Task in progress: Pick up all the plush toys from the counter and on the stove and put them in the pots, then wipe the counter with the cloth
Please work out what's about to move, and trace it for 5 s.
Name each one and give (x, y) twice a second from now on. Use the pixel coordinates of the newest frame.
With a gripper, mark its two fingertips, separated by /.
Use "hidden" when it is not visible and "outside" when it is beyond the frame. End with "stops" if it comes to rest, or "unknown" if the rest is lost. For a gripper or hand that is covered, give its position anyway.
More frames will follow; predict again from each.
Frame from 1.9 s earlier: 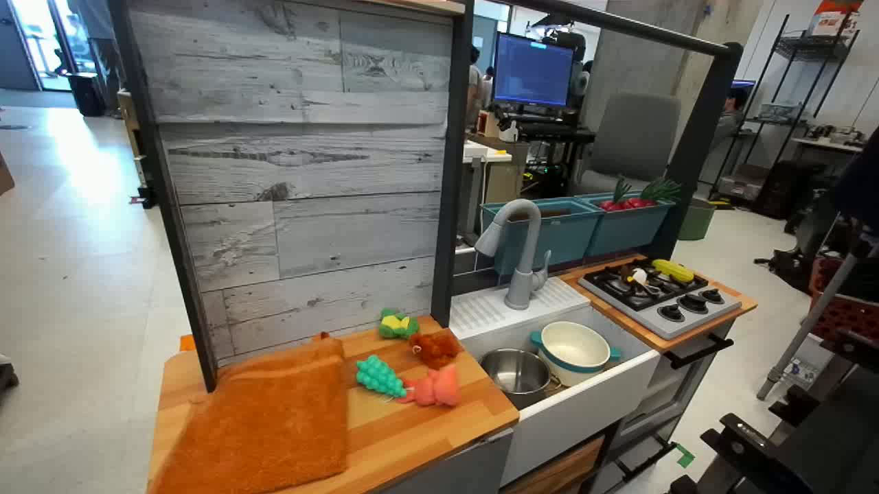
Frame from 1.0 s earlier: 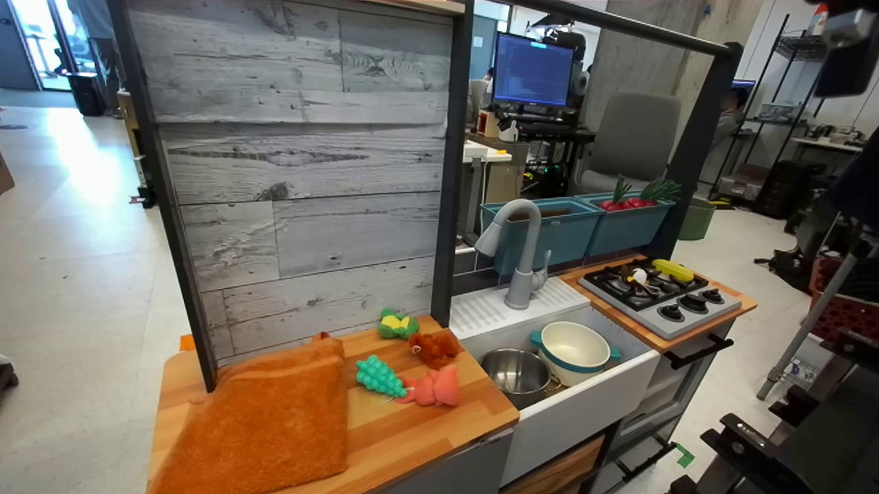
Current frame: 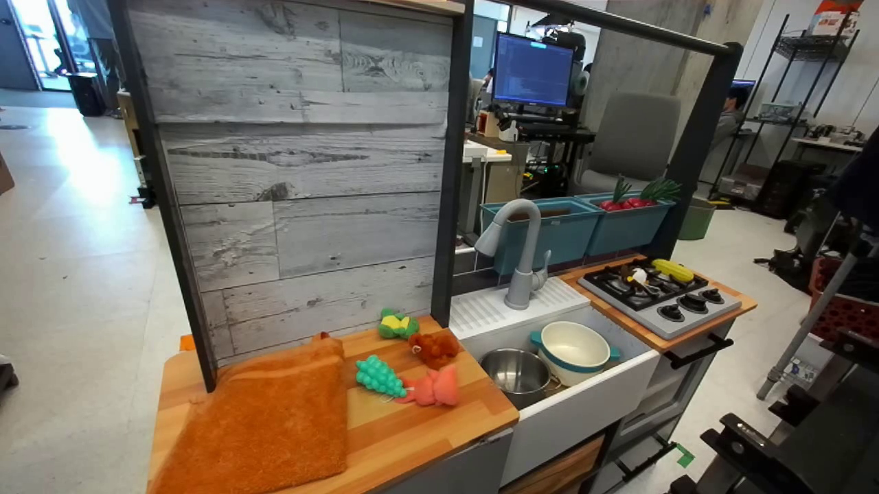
reddish-brown plush toy: (435, 349) (435, 349) (435, 349) (435, 349) (435, 349) (435, 349) (435, 349) (430, 349) (418, 351) (425, 328) (499, 299)
gripper: outside outside (717, 133)/(685, 117) (585, 233)/(544, 228) (564, 248)/(522, 245) (554, 291)/(513, 300) (488, 342)/(448, 358) (454, 361)/(426, 371) (430, 367)/(426, 369) (435, 354)/(434, 354) (508, 308)/(507, 309)

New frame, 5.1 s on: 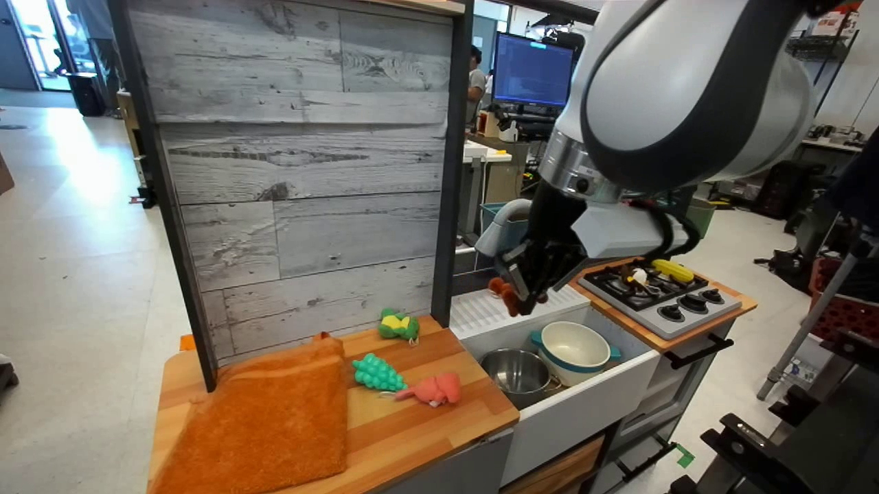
reddish-brown plush toy: (511, 295) (531, 343) (510, 373) stops
pink plush toy: (433, 390) (433, 390) (433, 390) (433, 390) (433, 390) (433, 390) (433, 387) (428, 381) (521, 343) (604, 328) (604, 325)
gripper: (524, 311)/(522, 311) (567, 333)/(553, 335) (545, 328)/(505, 331) (522, 318)/(474, 323) (521, 322)/(474, 328) (500, 359)/(453, 371) (464, 375)/(431, 386) (439, 377)/(428, 380) (523, 342)/(514, 344) (628, 327)/(618, 327) (610, 323)/(601, 322)

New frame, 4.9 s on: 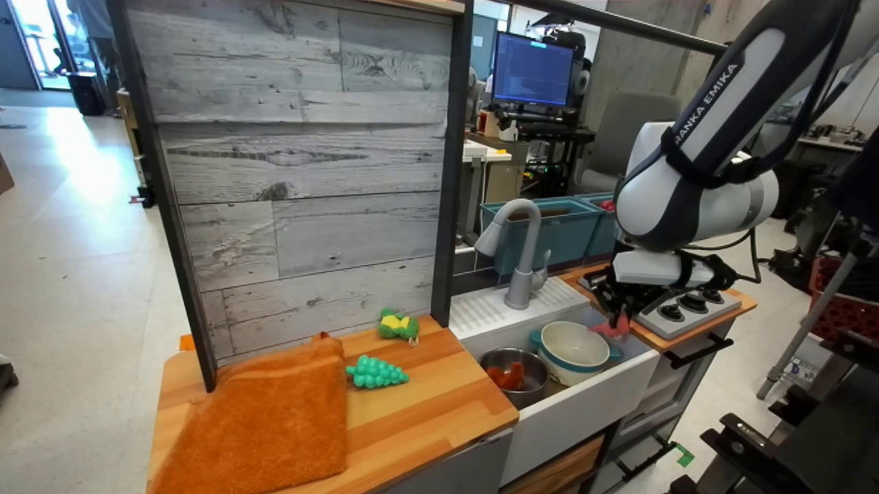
pink plush toy: (614, 327) (578, 320) (573, 340) (570, 361) stops
brown and white plush toy: hidden hidden hidden (636, 277) (636, 277) (636, 277) (636, 277) (636, 277) (636, 277) (624, 276) (595, 289)
gripper: (623, 328)/(614, 327) (590, 324)/(574, 321) (590, 334)/(548, 324) (639, 302)/(585, 291) (677, 284)/(622, 278) (731, 256)/(676, 249) (679, 268)/(631, 255) (668, 280)/(625, 265) (640, 285)/(617, 278) (618, 284)/(610, 282) (588, 292)/(579, 292)

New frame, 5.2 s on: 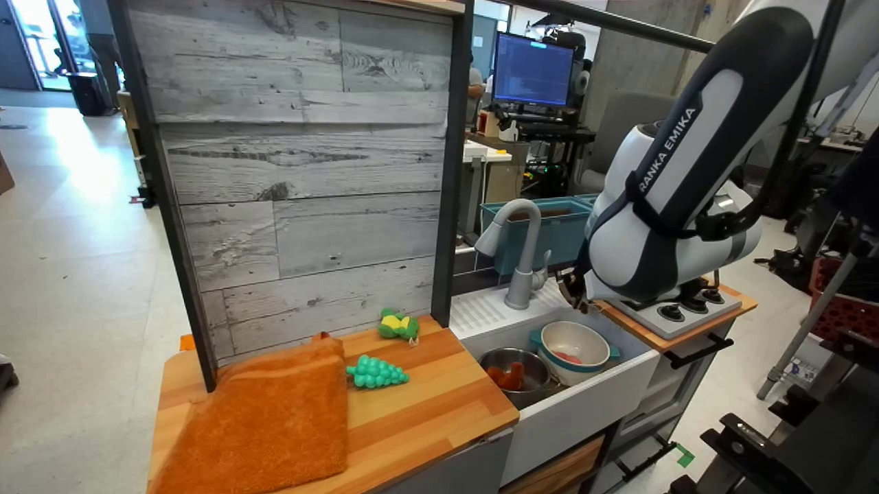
brown and white plush toy: (581, 299) (583, 329) (575, 351) stops
gripper: (583, 304)/(574, 305) (595, 331)/(571, 333) (641, 298)/(593, 301) (727, 245)/(672, 252) (691, 260)/(644, 265) (679, 251)/(637, 247) (687, 251)/(646, 254) (725, 226)/(690, 231) (739, 235)/(705, 238) (738, 245)/(704, 250) (736, 250)/(702, 256)

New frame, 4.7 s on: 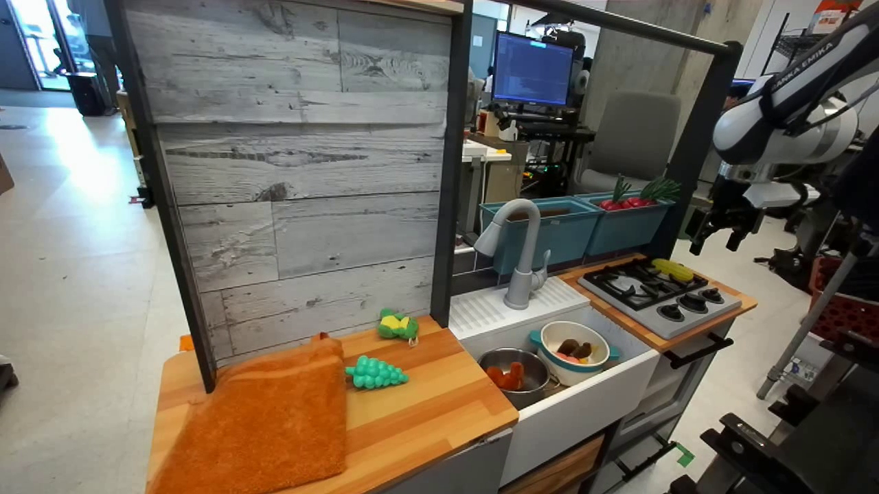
gripper: (732, 251)/(698, 255) (755, 251)/(723, 262) (725, 266)/(691, 268) (720, 264)/(686, 266) (713, 268)/(681, 273) (706, 263)/(674, 270) (705, 262)/(672, 269) (708, 265)/(673, 271) (707, 260)/(672, 265) (710, 259)/(673, 264) (713, 265)/(675, 270)

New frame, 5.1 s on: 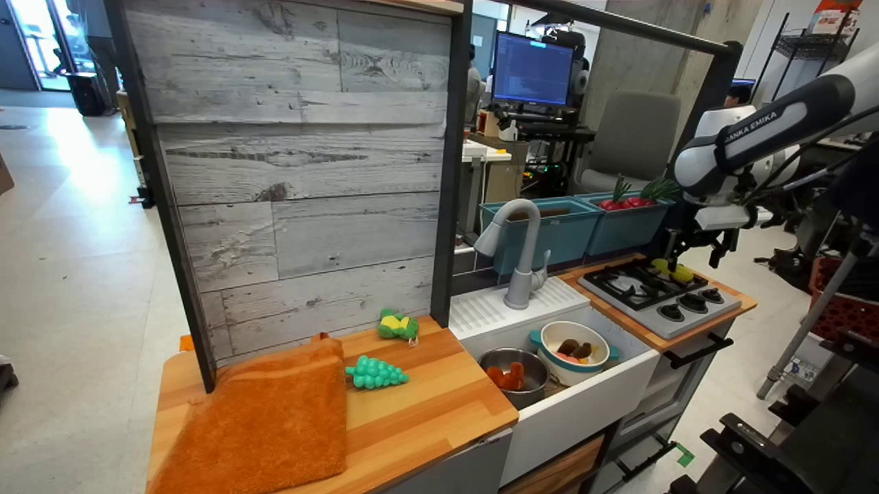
gripper: (714, 267)/(675, 272) (703, 275)/(682, 278) (700, 280)/(698, 281) (692, 268)/(692, 268) (668, 243)/(663, 244) (646, 246)/(645, 246) (652, 251)/(645, 255) (630, 251)/(615, 261) (539, 247)/(521, 274) (502, 248)/(483, 274) (501, 287)/(486, 317)

